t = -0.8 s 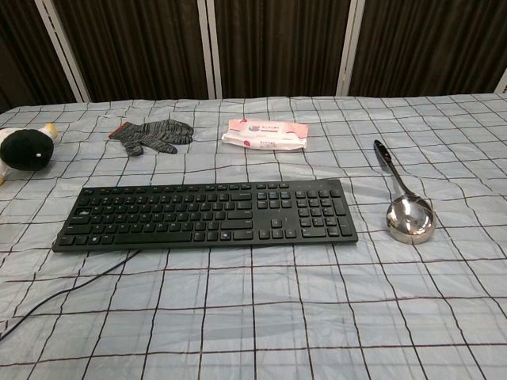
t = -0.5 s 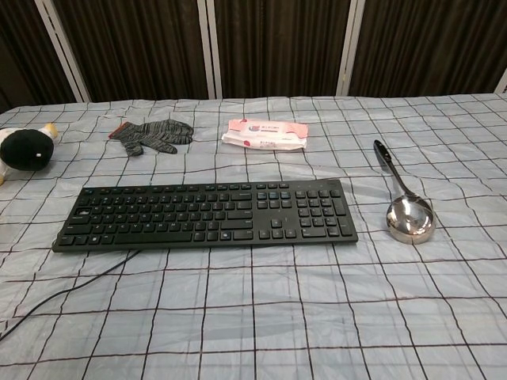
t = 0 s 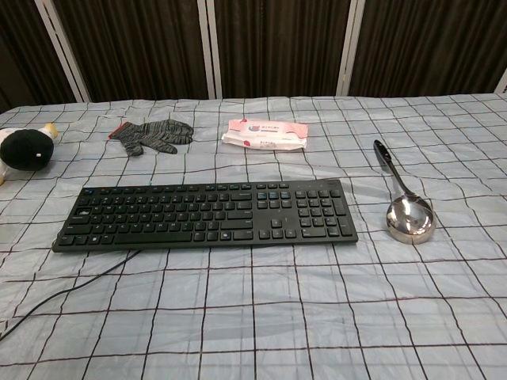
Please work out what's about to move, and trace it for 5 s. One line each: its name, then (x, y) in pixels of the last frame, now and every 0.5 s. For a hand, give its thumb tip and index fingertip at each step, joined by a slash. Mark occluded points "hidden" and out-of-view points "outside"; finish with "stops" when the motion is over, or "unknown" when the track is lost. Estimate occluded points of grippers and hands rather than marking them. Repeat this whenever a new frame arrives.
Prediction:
robot hand: outside outside outside (0, 164)/(35, 142) (22, 174)/(60, 159) (43, 186)/(83, 174) (55, 197)/(91, 186) (54, 202)/(90, 191) (58, 206)/(92, 193) (53, 184)/(91, 171) (51, 158)/(93, 142)

